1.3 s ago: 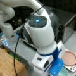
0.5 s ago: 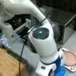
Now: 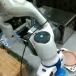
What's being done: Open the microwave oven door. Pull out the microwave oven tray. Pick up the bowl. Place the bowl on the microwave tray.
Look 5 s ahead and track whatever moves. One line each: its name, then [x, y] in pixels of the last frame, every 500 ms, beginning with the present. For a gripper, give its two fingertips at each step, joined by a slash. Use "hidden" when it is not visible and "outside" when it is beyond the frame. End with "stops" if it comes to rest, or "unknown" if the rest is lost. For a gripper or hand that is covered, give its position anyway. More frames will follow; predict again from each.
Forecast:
mint green bowl: [61, 74] [61, 74] [61, 74] [61, 74] [61, 74] [61, 74] [61, 74] [61, 74] [62, 74] [63, 69] [64, 61]
orange toy food: hidden hidden hidden [59, 75] [60, 75] [61, 75] [61, 75] [61, 75] [62, 75] [64, 71] [65, 65]
gripper: outside/[60, 73] outside/[59, 75] outside outside outside outside outside outside outside outside [58, 71]/[58, 70]

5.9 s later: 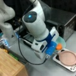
mint green bowl: [58, 44] [56, 40] [54, 37] [51, 33] [49, 29] [48, 29] [48, 30] [48, 30] [46, 31] stops
orange toy food: [59, 47] [57, 43] [55, 39] [52, 36] [50, 32] [49, 32] [49, 32] [49, 32] [46, 32] [45, 32] [43, 32]
gripper: [51, 50]/[52, 50] [50, 46]/[50, 45] [48, 43]/[49, 43] [45, 39]/[45, 38] [44, 35]/[44, 34] [43, 35]/[43, 34] [43, 35]/[43, 35] [43, 35]/[43, 35] [43, 36]/[44, 34] [41, 38]/[46, 32] [39, 35]/[44, 27]

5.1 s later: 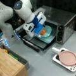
gripper: [38, 34]/[44, 27] [40, 39]/[46, 30] [42, 42]/[47, 33] [43, 44]/[47, 35] [44, 46]/[48, 37] [42, 47]/[45, 38] [41, 48]/[44, 39] [41, 50]/[44, 41] [42, 51]/[44, 42] [43, 51]/[45, 42] [43, 50]/[45, 41]

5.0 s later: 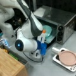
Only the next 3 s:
mint green bowl: [45, 31] [46, 30] [47, 30] [48, 28] [48, 26] [49, 26] [49, 26]
silver oven tray: [43, 33] [43, 32] [44, 31] hidden hidden hidden hidden
glass oven door: [37, 39] [38, 36] [38, 33] [41, 31] [43, 29] [44, 28] [44, 28]
gripper: [43, 50]/[45, 41] [43, 47]/[44, 38] [44, 39]/[46, 30] [46, 29]/[50, 20] [47, 29]/[52, 20] [48, 24]/[54, 14] [43, 21]/[51, 13]

